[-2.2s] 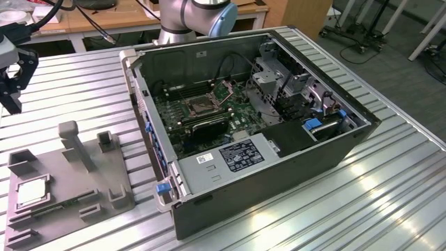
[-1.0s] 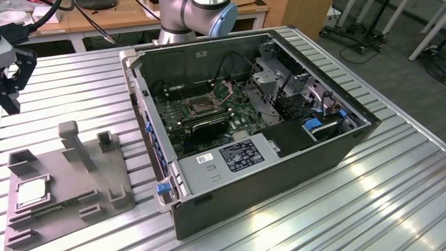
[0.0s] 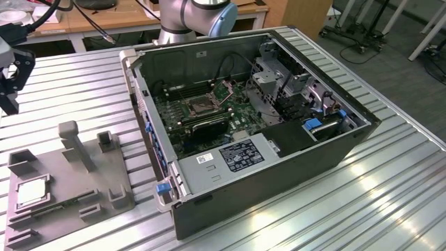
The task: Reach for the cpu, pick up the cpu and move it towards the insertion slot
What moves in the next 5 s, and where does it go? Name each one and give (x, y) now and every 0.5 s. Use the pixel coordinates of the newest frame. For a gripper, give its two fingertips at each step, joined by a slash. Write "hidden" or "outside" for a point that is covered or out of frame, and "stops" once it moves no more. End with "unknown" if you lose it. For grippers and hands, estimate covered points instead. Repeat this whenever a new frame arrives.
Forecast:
black robot gripper: (9, 114)/(17, 113) (9, 115)/(16, 113) (8, 115)/(15, 114) (6, 115)/(14, 114) (5, 115)/(12, 114) (3, 116)/(10, 114) (2, 116)/(9, 115) (1, 116)/(7, 115) (1, 117)/(5, 115) (0, 117)/(4, 116) outside

